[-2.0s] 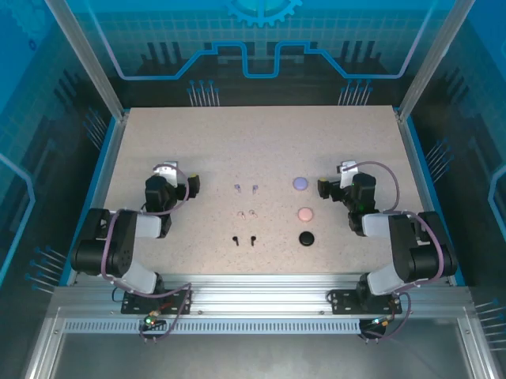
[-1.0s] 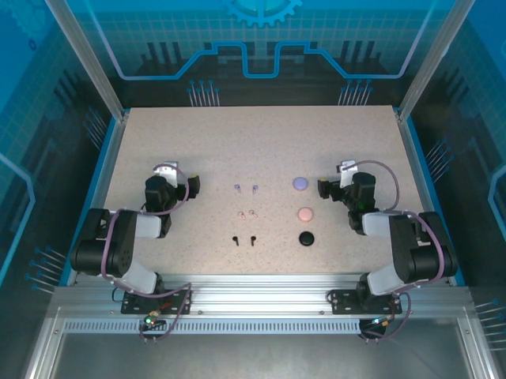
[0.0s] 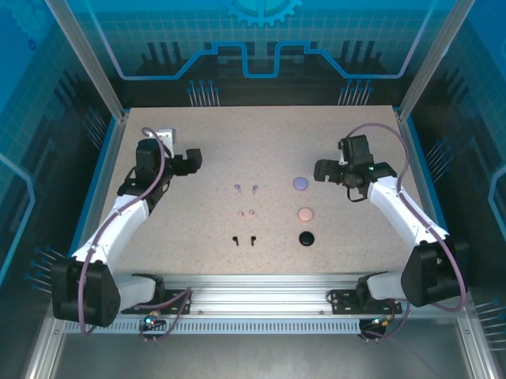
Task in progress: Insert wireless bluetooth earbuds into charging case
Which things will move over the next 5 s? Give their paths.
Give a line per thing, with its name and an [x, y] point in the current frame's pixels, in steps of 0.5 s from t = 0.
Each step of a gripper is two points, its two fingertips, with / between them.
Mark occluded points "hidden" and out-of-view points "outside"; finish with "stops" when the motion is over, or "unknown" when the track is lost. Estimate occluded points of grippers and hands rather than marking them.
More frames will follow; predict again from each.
robot's left gripper: [166, 152]/[194, 152] [192, 163]/[219, 162] [201, 170]/[227, 166] [208, 177]/[234, 173] [210, 178]/[236, 174] [211, 178]/[237, 174] [212, 178]/[238, 174] [212, 179]/[238, 175] [214, 177]/[239, 173] [216, 174]/[242, 171] [218, 174]/[244, 171]
robot's right gripper: [324, 168]/[352, 174] [298, 181]/[326, 182] [296, 204]/[322, 203] [300, 230]/[327, 232] [295, 236]/[322, 239] [288, 242]/[314, 243] [288, 238]/[315, 240] [290, 233]/[314, 236] [292, 235]/[313, 238] stops

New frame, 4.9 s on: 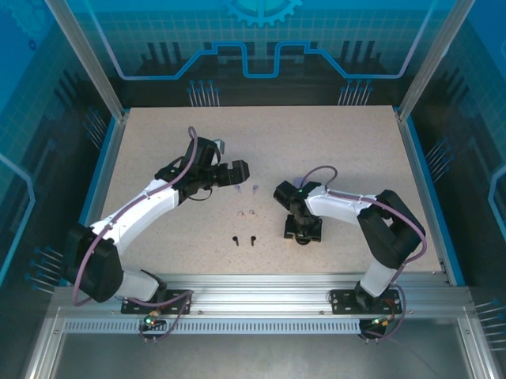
black round charging case: [303, 238] [301, 238] [299, 235] [285, 213] [270, 191] [264, 185] stops
robot's left gripper: [218, 174]/[244, 171] [221, 174]/[246, 170] [220, 183]/[244, 177] [221, 198]/[242, 192] [228, 189]/[245, 184] [238, 189]/[250, 185] [247, 191]/[255, 188] [252, 188]/[260, 187] [255, 186]/[262, 186] [257, 183]/[262, 182] [258, 183]/[261, 182]
robot's right gripper: [295, 235]/[312, 238] [296, 235]/[309, 237] [294, 232]/[306, 234] [282, 208]/[293, 212] [266, 185]/[277, 191] [262, 178]/[271, 186] [259, 175]/[267, 183] stops

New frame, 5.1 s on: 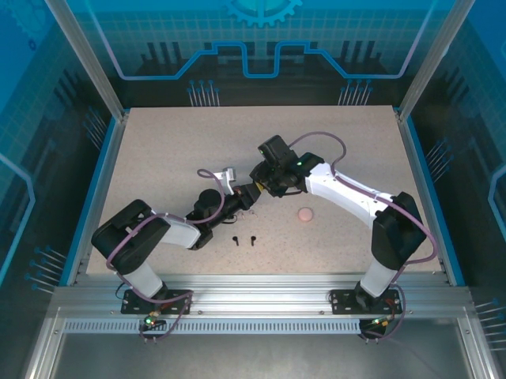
black round charging case: [262, 182] [262, 180] [263, 176] [263, 178] [263, 178] [262, 178] [261, 178] [260, 177] [259, 176] [259, 175] [259, 170]
robot's right gripper: [257, 174]/[266, 183] [265, 157]/[283, 173] [288, 163]/[307, 169] [270, 174]/[285, 174] [268, 170]/[282, 170] [278, 169]/[291, 171] [275, 175]/[283, 174] [271, 175]/[278, 174] [267, 173]/[273, 173] [266, 171]/[267, 171] [266, 169]/[266, 169]

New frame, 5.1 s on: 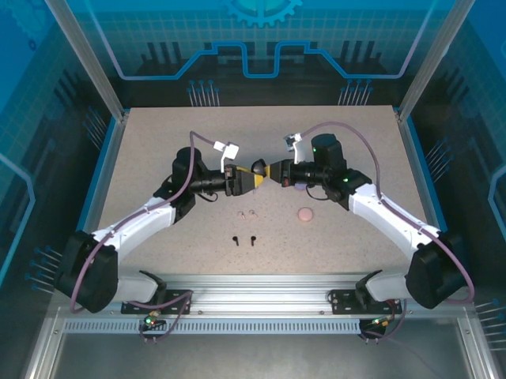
black round charging case: [259, 169] [268, 160] [272, 156] [267, 152] [264, 158] [261, 163] [261, 163] [261, 163] [258, 164] [246, 168] [232, 169]
robot's left gripper: [257, 172]/[263, 177] [250, 157]/[261, 165] [249, 149]/[261, 159] [254, 153]/[263, 163] [256, 159]/[262, 167] [258, 163]/[261, 168] [259, 165]/[261, 169] [261, 168]/[262, 170] [260, 169]/[261, 170] [246, 170]/[249, 172] [231, 171]/[235, 174]
robot's right gripper: [267, 167]/[267, 167] [277, 158]/[277, 158] [283, 154]/[283, 154] [276, 148]/[276, 148] [267, 155]/[267, 155] [269, 157]/[269, 157] [269, 157]/[269, 157] [268, 158]/[268, 158] [269, 158]/[282, 151] [280, 181]/[298, 175] [261, 215]/[281, 210]

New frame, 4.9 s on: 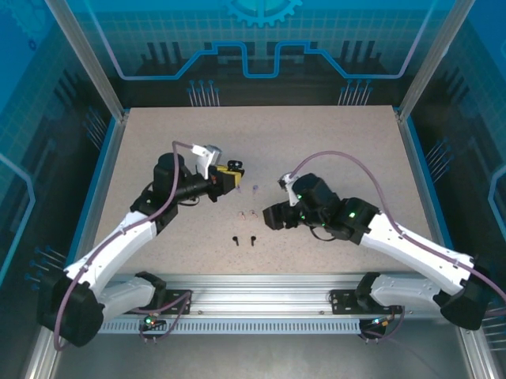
black round charging case: [235, 169] [220, 167] [204, 165] [192, 163] [192, 163] [192, 163] [192, 163] [195, 164] [202, 164] [212, 165] [238, 164]
robot's left gripper: [235, 171]/[239, 174] [212, 168]/[217, 169] [194, 165]/[200, 166] [193, 164]/[198, 164] [192, 164]/[198, 164] [192, 164]/[198, 164] [192, 164]/[198, 164] [192, 163]/[197, 164] [196, 163]/[201, 164] [214, 168]/[219, 170] [240, 166]/[244, 170]
robot's right gripper: [267, 208]/[286, 203] [242, 235]/[261, 230] [224, 235]/[240, 230] [229, 234]/[242, 231] [229, 235]/[240, 233] [230, 235]/[239, 233] [231, 235]/[239, 234] [232, 235]/[237, 234] [241, 206]/[245, 205] [264, 164]/[269, 164] [262, 144]/[267, 144]

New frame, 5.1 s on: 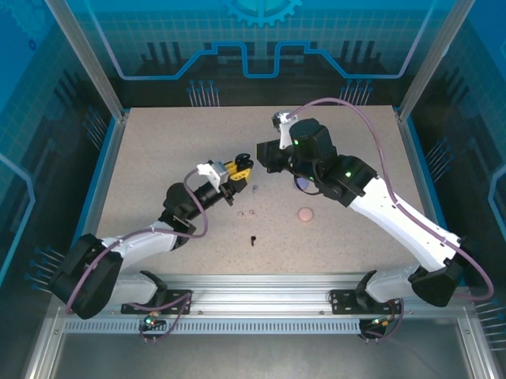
robot's left gripper: [245, 162]/[249, 167] [252, 158]/[256, 163] stops
robot's right gripper: [261, 143]/[265, 142] [257, 148]/[262, 146] [250, 147]/[254, 146] [249, 149]/[253, 148] [251, 151]/[254, 150] [252, 151]/[255, 150] [252, 137]/[255, 136] [259, 152]/[262, 152] [255, 152]/[258, 151] [255, 148]/[258, 147] [254, 147]/[257, 147]

